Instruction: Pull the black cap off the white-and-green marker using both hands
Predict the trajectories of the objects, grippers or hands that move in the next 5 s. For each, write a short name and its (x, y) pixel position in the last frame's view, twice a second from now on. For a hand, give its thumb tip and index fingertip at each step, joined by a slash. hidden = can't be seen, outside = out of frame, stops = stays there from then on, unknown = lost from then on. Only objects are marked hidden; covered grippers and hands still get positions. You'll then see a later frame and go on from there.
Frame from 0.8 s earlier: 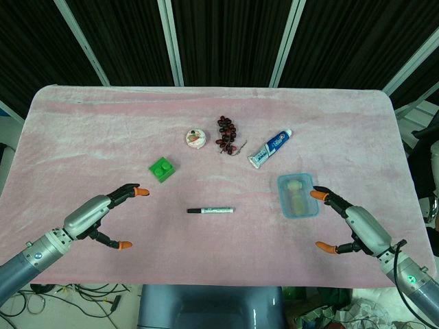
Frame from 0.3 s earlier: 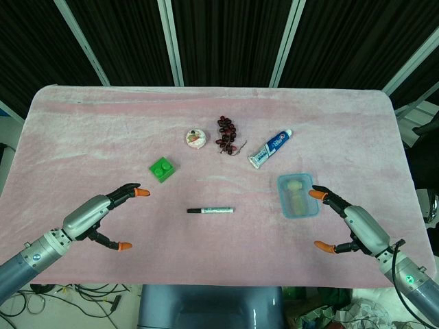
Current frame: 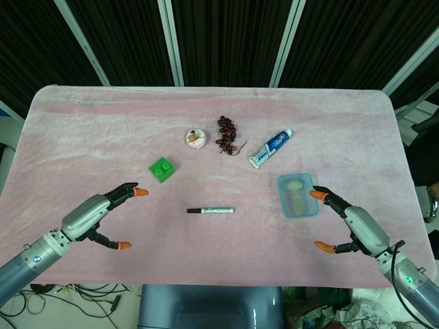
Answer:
white-and-green marker: (214, 210) (214, 210) (214, 210) (214, 210) (214, 210) (214, 210) (213, 210) (211, 210) (210, 210) (214, 209) (230, 199)
black marker cap: (194, 210) (194, 210) (194, 210) (194, 210) (194, 210) (194, 210) (193, 210) (191, 210) (190, 210) (193, 209) (208, 197)
left robot hand: (130, 245)/(147, 193) (122, 236)/(138, 187) (111, 223)/(118, 177) (107, 217)/(111, 172) (104, 216)/(107, 169) (104, 215)/(106, 169) (102, 214)/(104, 168) (100, 213)/(101, 167) (99, 212)/(100, 167) (102, 212)/(104, 167) (129, 215)/(136, 173)
right robot hand: (315, 243)/(310, 193) (314, 232)/(310, 188) (282, 221)/(273, 184) (244, 217)/(236, 193) (228, 217)/(225, 202) (228, 215)/(228, 206) (227, 215)/(227, 207) (224, 214)/(224, 207) (223, 214)/(222, 207) (227, 213)/(226, 206) (245, 204)/(245, 195)

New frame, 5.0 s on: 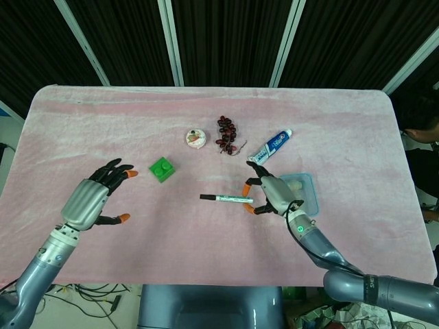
white-and-green marker: (230, 199) (223, 198) (220, 199) (217, 200) (218, 201) (219, 201) (221, 201) (228, 200) (235, 207) (228, 212) (231, 216)
black marker cap: (208, 197) (199, 197) (196, 198) (194, 198) (195, 200) (195, 200) (193, 199) (180, 197) (156, 197) (154, 207) (158, 199)
left robot hand: (129, 215)/(136, 173) (174, 208)/(187, 175) (183, 207)/(192, 184) (190, 205)/(197, 190) (191, 205)/(197, 194) (191, 204)/(196, 196) (189, 202)/(193, 195) (175, 200)/(179, 193) (152, 200)/(154, 193) (149, 211)/(152, 204) (148, 217)/(157, 178)
right robot hand: (245, 204)/(245, 195) (237, 203)/(237, 195) (234, 203)/(234, 195) (232, 204)/(232, 196) (232, 205)/(232, 196) (233, 206)/(233, 198) (235, 206)/(235, 197) (242, 205)/(242, 197) (248, 212)/(248, 204) (242, 217)/(241, 208) (244, 219)/(241, 191)

